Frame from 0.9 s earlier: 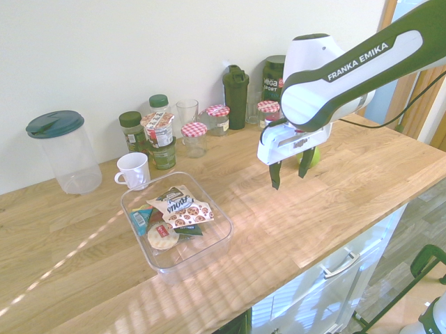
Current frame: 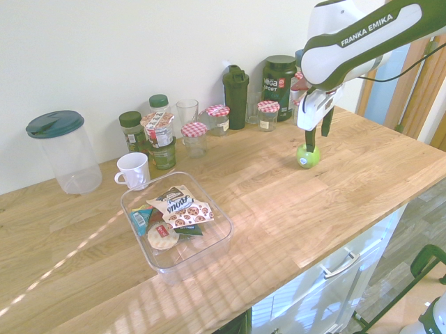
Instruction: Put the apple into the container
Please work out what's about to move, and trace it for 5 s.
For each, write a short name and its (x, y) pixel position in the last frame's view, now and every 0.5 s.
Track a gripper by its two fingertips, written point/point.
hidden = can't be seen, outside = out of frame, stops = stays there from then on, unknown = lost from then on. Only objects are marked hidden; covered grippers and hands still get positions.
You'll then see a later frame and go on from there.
green apple: (308, 156) (308, 156) (308, 156) (294, 155) (257, 151) (220, 146) (183, 191) (169, 215) (172, 231) (178, 243) (181, 250)
robot gripper: (310, 152)/(325, 136) (305, 158)/(319, 143) (299, 164)/(313, 149) (285, 164)/(299, 150) (246, 161)/(264, 146) (208, 159)/(228, 142) (170, 206)/(192, 184) (157, 231)/(179, 206) (159, 248)/(182, 222) (164, 257)/(188, 232) (168, 234)/(196, 211)

